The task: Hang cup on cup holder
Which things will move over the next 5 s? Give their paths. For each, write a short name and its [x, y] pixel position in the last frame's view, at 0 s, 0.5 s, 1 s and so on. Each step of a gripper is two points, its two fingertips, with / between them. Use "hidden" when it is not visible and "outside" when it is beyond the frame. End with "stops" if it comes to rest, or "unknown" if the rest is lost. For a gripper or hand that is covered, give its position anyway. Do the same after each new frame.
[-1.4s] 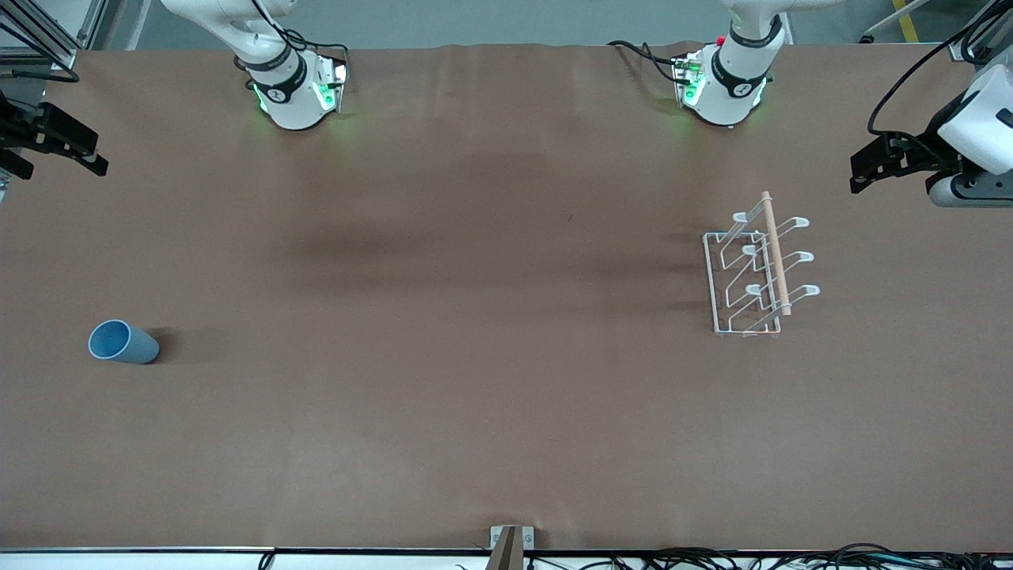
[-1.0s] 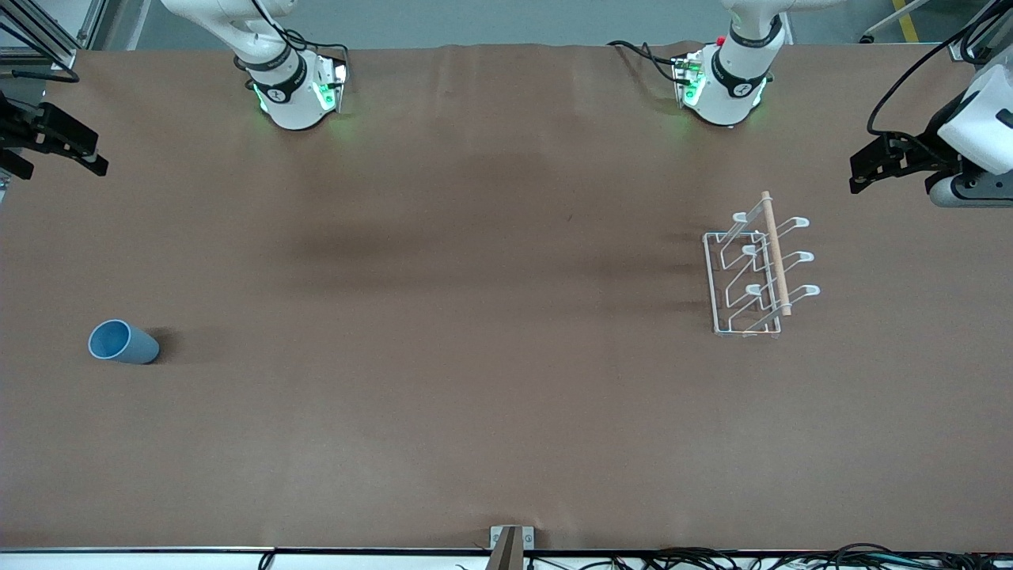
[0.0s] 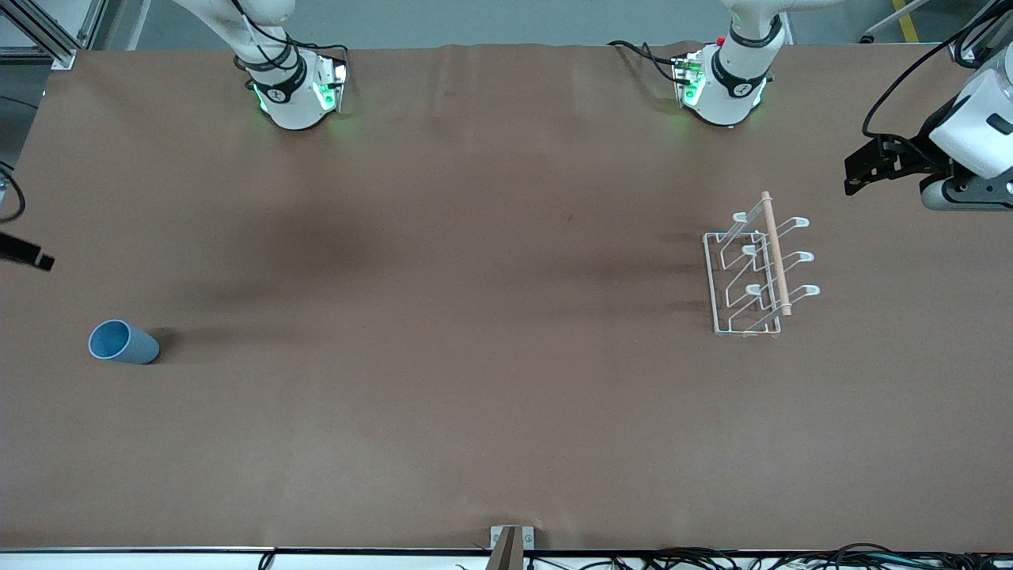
blue cup: [123, 342] [123, 342] [123, 342] [124, 340] [126, 332] [129, 323] [165, 276] [261, 210] [356, 161] [426, 151] [440, 158]
robot's left gripper: [850, 190]/[919, 191] [848, 190]/[918, 192] [849, 191]/[918, 192] [848, 191]/[917, 192] [844, 192]/[913, 194] [842, 192]/[910, 194] [841, 195]/[910, 197] [833, 193]/[901, 197] [718, 182]/[785, 202] [590, 141]/[649, 176] [527, 97]/[580, 140]
robot's right gripper: outside/[48, 264] [40, 311]/[84, 318] [74, 320]/[114, 328] [84, 325]/[120, 332] [105, 335]/[116, 336] [110, 322]/[112, 322] [141, 281]/[144, 281] [247, 216]/[248, 215] [346, 175]/[347, 174] [419, 166]/[420, 165] [439, 173]/[440, 172]

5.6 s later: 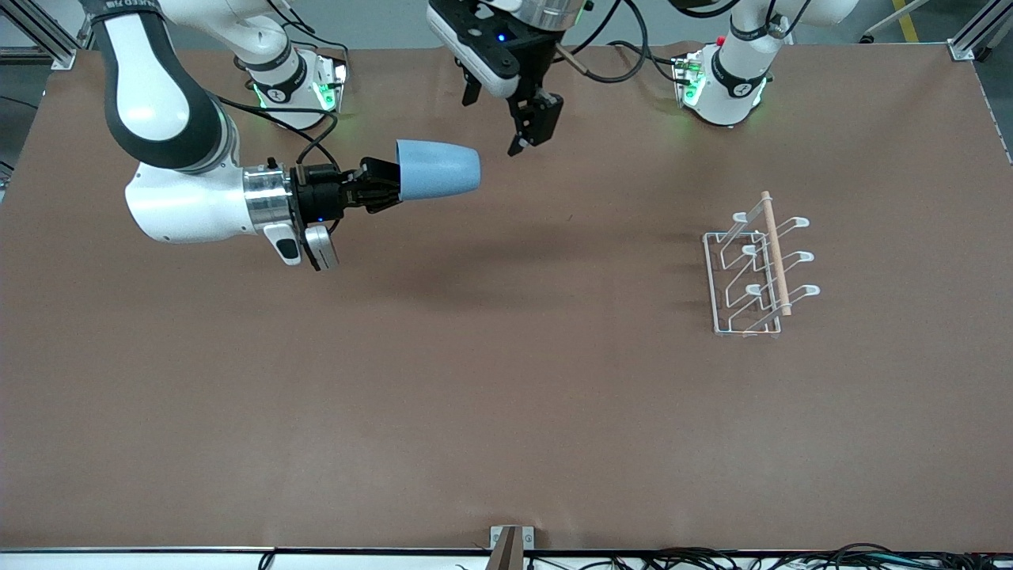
blue cup: [437, 169] [437, 169] [435, 171] [433, 172] [436, 174] [452, 179] [526, 205] [660, 242] [742, 261] [772, 268] [779, 274]
robot's left gripper: [468, 106]/[511, 152] [443, 127]/[474, 175] [440, 140]/[466, 189] [438, 162]/[458, 203] [438, 165]/[456, 203] [451, 170]/[468, 208] [535, 188]/[555, 223] [672, 219]/[693, 255] [759, 235]/[778, 271] [792, 249]/[805, 286] [804, 251]/[815, 287]
robot's right gripper: [433, 180]/[433, 178] [433, 180]/[433, 178] [433, 179]/[433, 178] [430, 182]/[430, 180] [429, 183]/[429, 181] [423, 190]/[425, 172] [344, 238]/[359, 211] [194, 264]/[231, 239] [63, 263]/[121, 247] [25, 217]/[92, 211] [22, 175]/[90, 172]

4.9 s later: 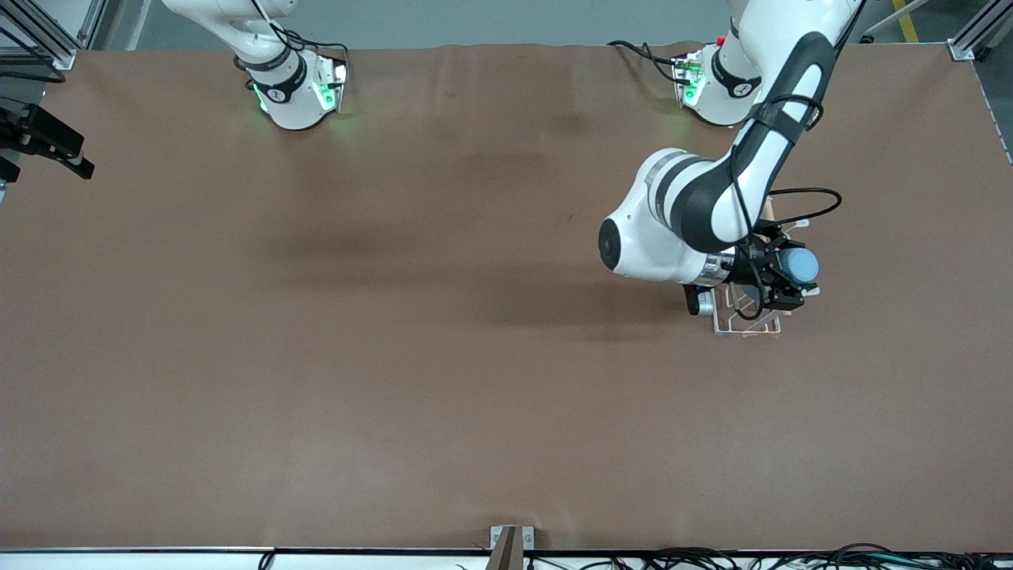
blue cup: [780, 272] [774, 279] [762, 284] [753, 289] [741, 295] stops
robot's left gripper: [804, 250]/[816, 286] [798, 255]/[809, 291] [785, 262]/[796, 296] [776, 265]/[788, 298] [770, 266]/[790, 308] [750, 264]/[786, 301] [725, 266]/[783, 287] [773, 236]/[844, 250] [771, 232]/[842, 238] [823, 205]/[894, 206] [812, 172]/[880, 170]

